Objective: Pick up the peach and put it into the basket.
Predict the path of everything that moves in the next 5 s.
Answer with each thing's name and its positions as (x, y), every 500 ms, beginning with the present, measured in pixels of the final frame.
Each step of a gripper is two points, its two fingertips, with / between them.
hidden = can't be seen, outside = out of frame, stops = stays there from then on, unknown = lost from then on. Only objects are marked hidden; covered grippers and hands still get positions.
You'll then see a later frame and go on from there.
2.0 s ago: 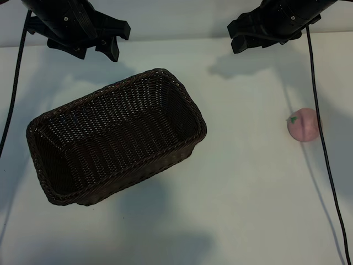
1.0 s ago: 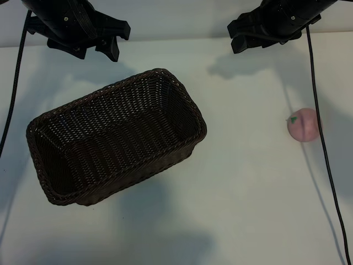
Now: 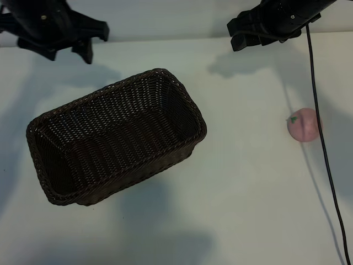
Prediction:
dark brown wicker basket: (116, 137) (116, 137) (116, 137) (116, 137) (117, 137) (117, 137) (119, 138) (123, 142) (131, 143) (140, 141) (143, 116)
robot's left gripper: (60, 53)/(90, 56) (14, 106)/(47, 103) (8, 149)/(40, 139) (23, 162)/(52, 151) (43, 171)/(70, 161) (46, 174)/(73, 163) (52, 177)/(76, 167) (57, 174)/(74, 166) (68, 171)/(84, 163) (76, 154)/(87, 148) (78, 131)/(88, 125)

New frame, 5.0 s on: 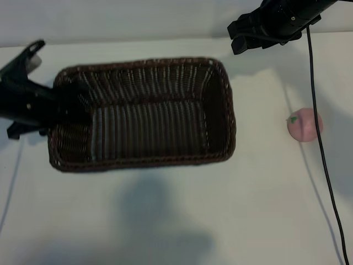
dark brown wicker basket: (143, 114) (147, 98) (161, 95) (175, 94) (177, 99) (177, 104) (175, 109) stops
robot's left gripper: (78, 128)/(88, 121) (84, 109)/(94, 103) (99, 99)/(109, 93) (116, 104)/(126, 98) (121, 110)/(130, 103) (120, 115)/(129, 109) (117, 119)/(127, 113) (117, 119)/(128, 112) (103, 106)/(123, 96) (81, 86)/(104, 78) (60, 69)/(85, 65)

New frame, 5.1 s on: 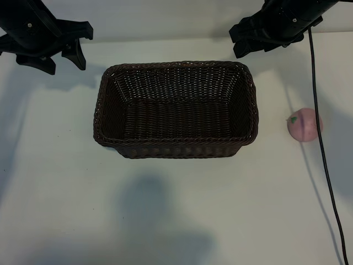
robot's left gripper: (57, 69)/(83, 65) (65, 66)/(90, 61) (73, 70)/(97, 65) (77, 71)/(100, 66) (77, 69)/(101, 64) (77, 70)/(100, 64) (77, 70)/(100, 65) (82, 64)/(105, 58) stops
robot's right gripper: (238, 53)/(262, 48) (238, 53)/(262, 48) (237, 51)/(261, 46) (256, 63)/(282, 59) (287, 59)/(316, 54) (283, 83)/(312, 79) (286, 84)/(314, 80) (287, 104)/(315, 100) (287, 104)/(314, 100) (285, 100)/(312, 98) (289, 109)/(316, 107)

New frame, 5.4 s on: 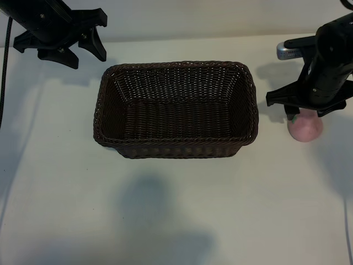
pink peach: (304, 125) (304, 125) (307, 130) (311, 118) (313, 83) (276, 67) (242, 75) (229, 89) (221, 103) (215, 113) (214, 116)
robot's right gripper: (290, 116)/(316, 114) (293, 118)/(312, 116) (303, 128)/(315, 127) (315, 118)/(317, 118) (319, 75)/(321, 75) (281, 53)/(283, 53) (241, 67)/(243, 67) (217, 79)/(219, 78) (215, 98)/(217, 97) (213, 104)/(216, 103) (205, 107)/(226, 97)

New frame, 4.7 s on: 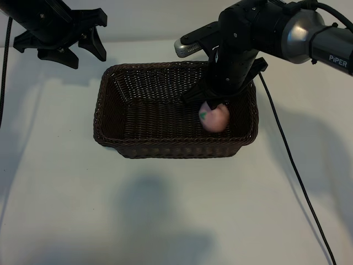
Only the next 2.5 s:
robot's right gripper: (209, 106)/(220, 101) (204, 98)/(226, 88) (201, 68)/(225, 58) (226, 60)/(251, 52) stops

